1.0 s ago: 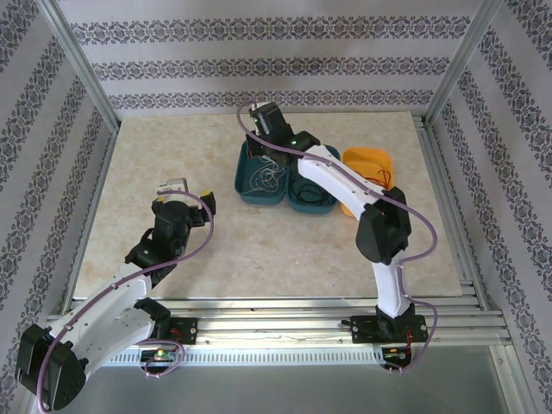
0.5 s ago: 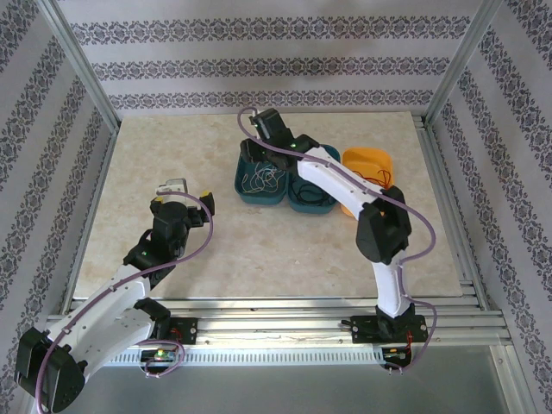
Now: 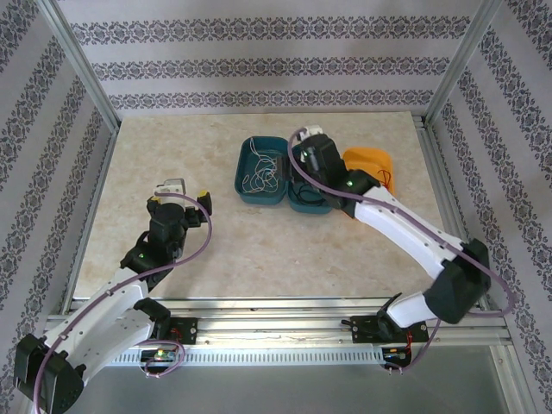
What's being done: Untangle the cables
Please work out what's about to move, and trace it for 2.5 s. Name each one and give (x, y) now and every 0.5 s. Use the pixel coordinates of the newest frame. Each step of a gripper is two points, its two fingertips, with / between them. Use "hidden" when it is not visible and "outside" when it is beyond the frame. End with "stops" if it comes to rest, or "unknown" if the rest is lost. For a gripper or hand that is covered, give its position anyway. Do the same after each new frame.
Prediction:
robot's left gripper: (166, 194)/(201, 192) (155, 209)/(189, 207) (142, 210)/(174, 205) (159, 201)/(189, 202) (173, 197)/(201, 201) (168, 189)/(197, 191)
robot's right gripper: (284, 159)/(309, 156) (344, 193)/(378, 196) (381, 202)/(414, 213) (372, 200)/(405, 206) (366, 195)/(397, 199) (366, 185)/(396, 190)

